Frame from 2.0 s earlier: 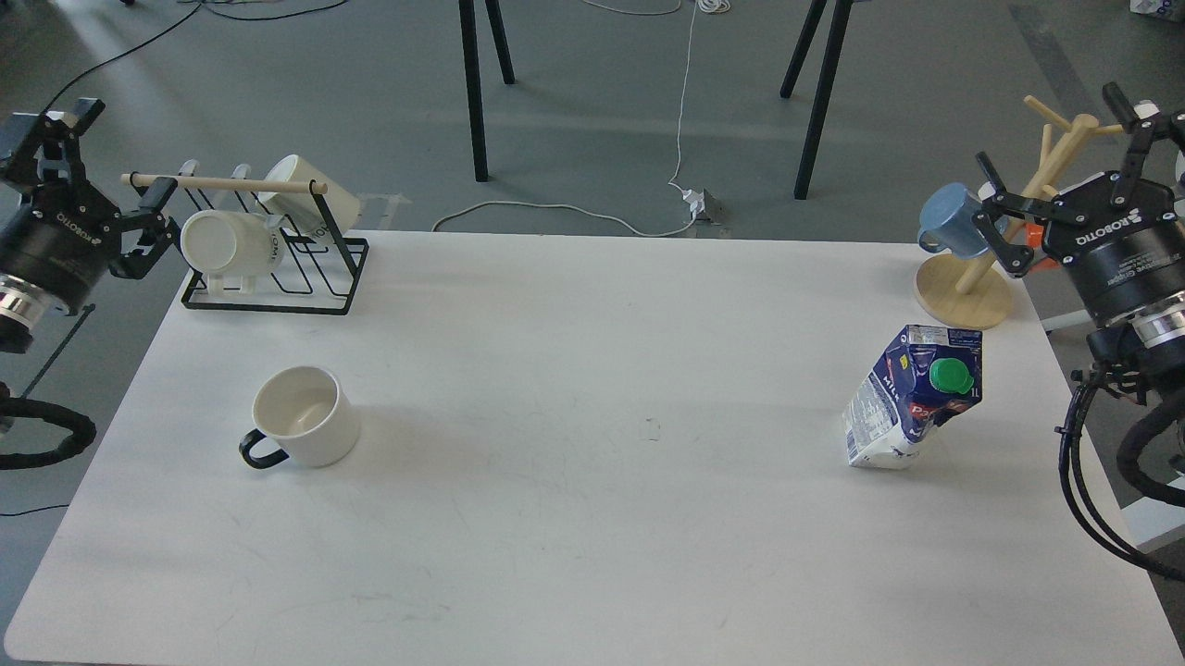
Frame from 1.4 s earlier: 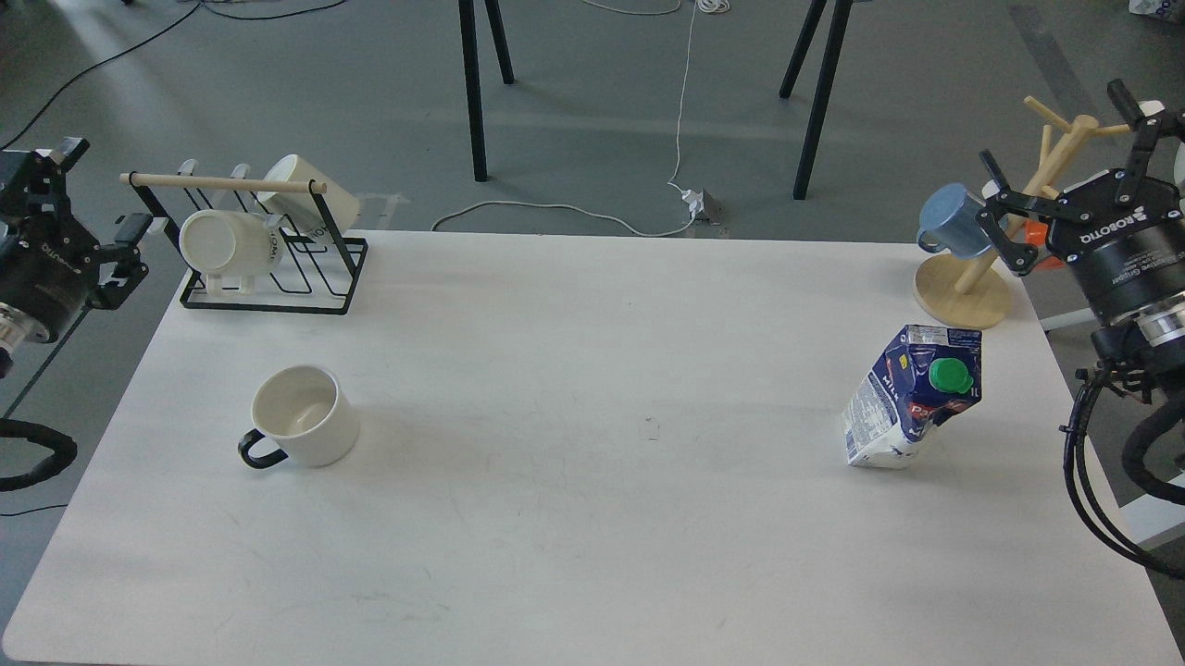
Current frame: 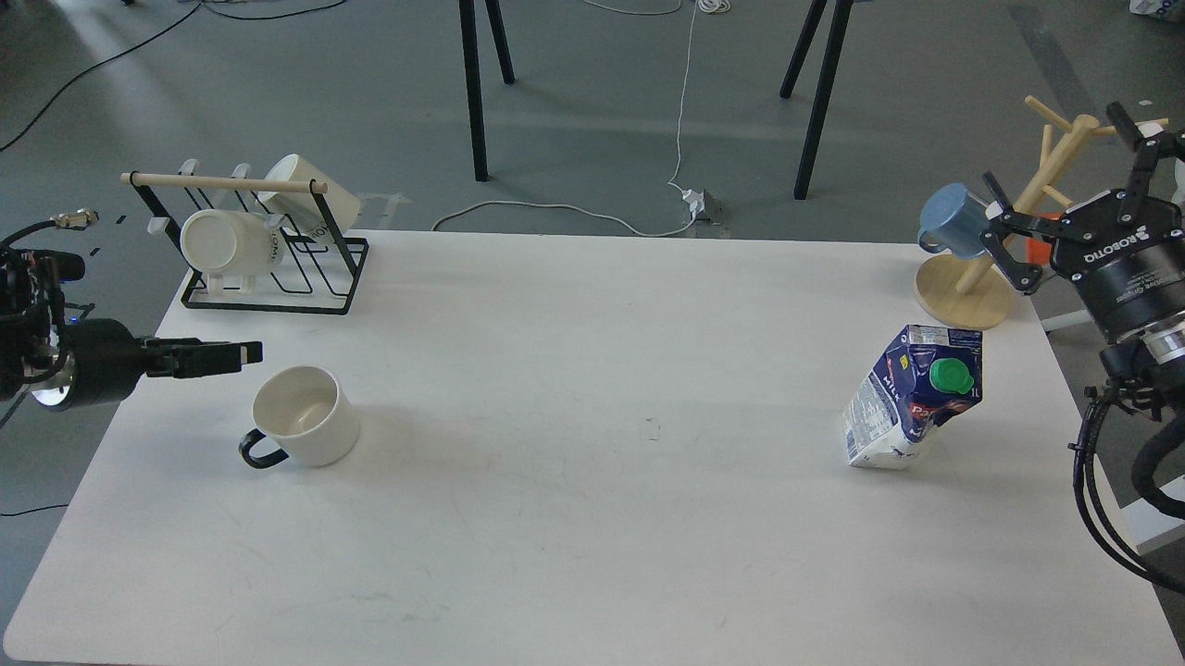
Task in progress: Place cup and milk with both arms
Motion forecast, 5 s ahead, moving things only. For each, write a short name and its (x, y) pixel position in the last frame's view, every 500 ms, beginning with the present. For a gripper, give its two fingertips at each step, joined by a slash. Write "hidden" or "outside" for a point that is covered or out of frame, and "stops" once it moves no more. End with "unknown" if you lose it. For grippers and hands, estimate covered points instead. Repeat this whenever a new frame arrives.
white mug with black handle: (304, 416) (304, 416) (304, 416) (304, 416) (307, 416) (317, 416) (353, 398) (503, 362) (572, 416) (574, 448) (575, 457)
robot's left gripper: (246, 350)/(184, 347) (222, 388)/(156, 375) (233, 391)/(169, 378) (278, 384)/(218, 372) (293, 397)/(243, 387) (288, 395)/(283, 394) (291, 368)/(287, 367) (495, 332)/(492, 331) (563, 386)/(559, 383) (558, 417)/(550, 409) (581, 389)/(536, 365)
robot's right gripper: (1100, 110)/(987, 172) (1098, 117)/(985, 178) (1102, 131)/(991, 191) (1100, 133)/(989, 192) (1099, 137)/(989, 196) (1101, 143)/(991, 202) (1096, 149)/(987, 206) (1104, 143)/(994, 200) (1112, 147)/(1001, 203) stops

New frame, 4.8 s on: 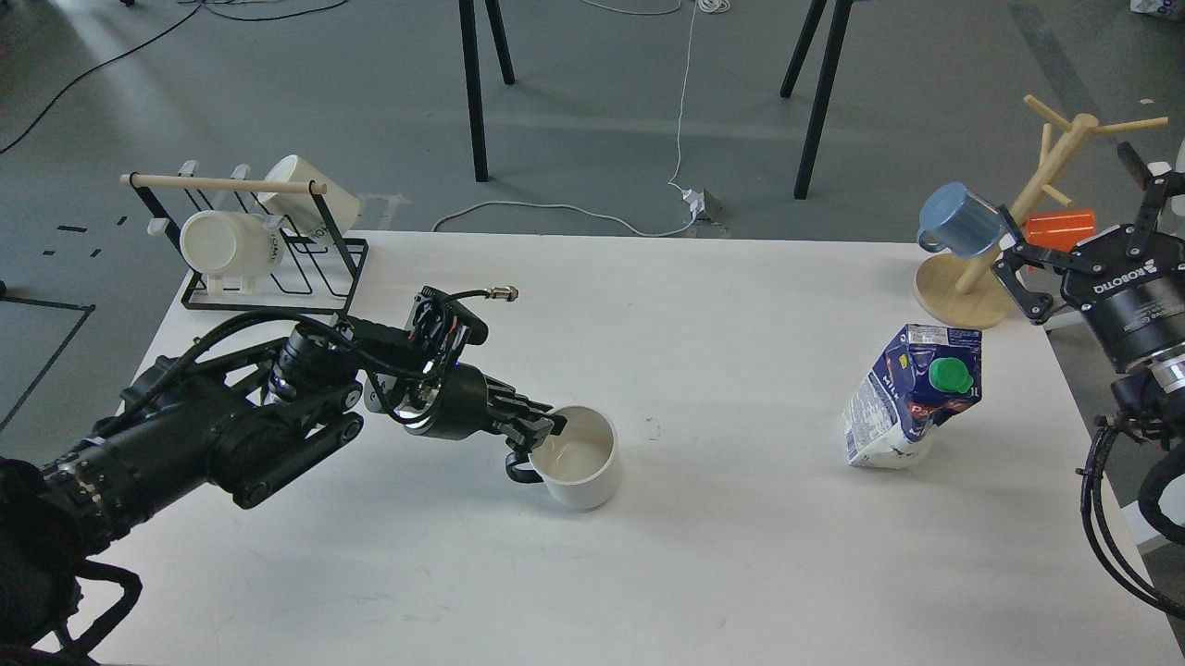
blue and white milk carton: (911, 396) (911, 396) (911, 396) (911, 396) (911, 396) (911, 396) (911, 396) (910, 397) (899, 394) (864, 384) (773, 401)
robot's left gripper: (564, 432)/(529, 402) (545, 260)/(509, 279) (287, 97)/(314, 170) (301, 137)/(323, 206) (304, 170)/(322, 237) (305, 182)/(322, 247) (307, 194)/(324, 259) (304, 204)/(321, 268) (305, 212)/(321, 276) (298, 214)/(313, 278) (294, 214)/(309, 278)
robot's right gripper: (1111, 149)/(1001, 206) outside/(1058, 147) outside/(1132, 321) (1104, 462)/(1009, 477) (948, 431)/(865, 451) (972, 429)/(888, 443) (965, 420)/(881, 429) (949, 402)/(868, 407) (915, 393)/(879, 396) (897, 387)/(862, 390) (796, 401)/(763, 411)

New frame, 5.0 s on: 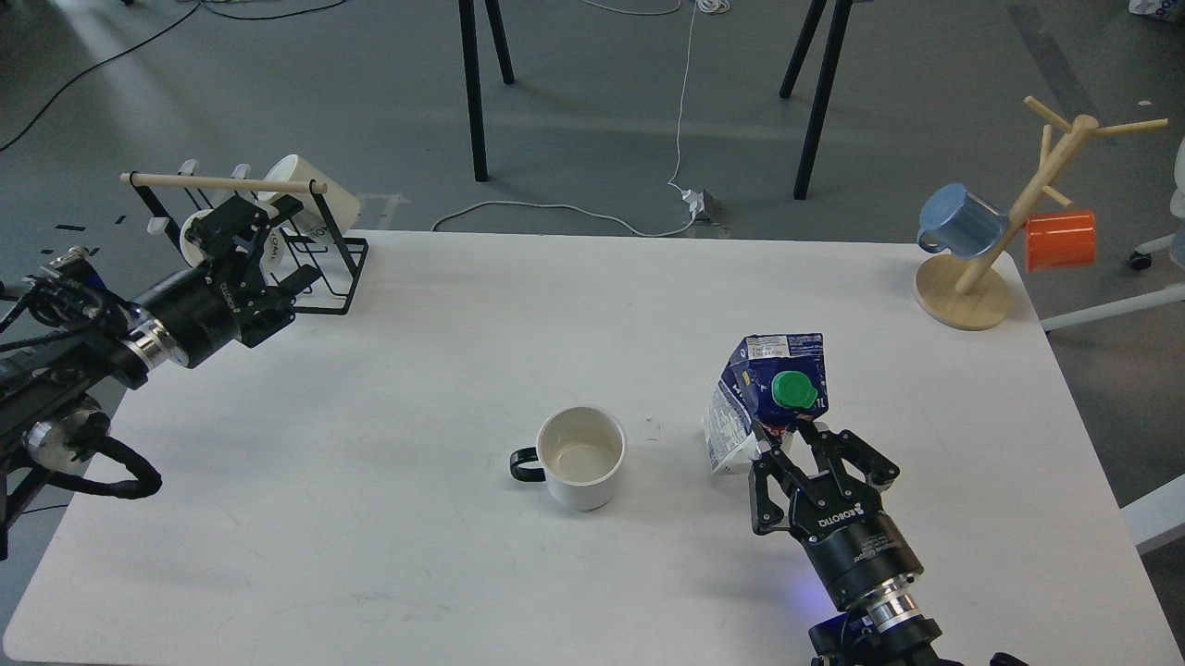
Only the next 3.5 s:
blue and white milk carton: (765, 403) (715, 422) (705, 431) (696, 441) (689, 448) stops
robot's right gripper: (789, 404)/(756, 415) (736, 422)/(704, 435) (709, 438)/(675, 453) (733, 442)/(664, 474) (750, 463)/(674, 500) (860, 466)/(787, 525) (1012, 249)/(919, 312) (940, 217)/(858, 275)

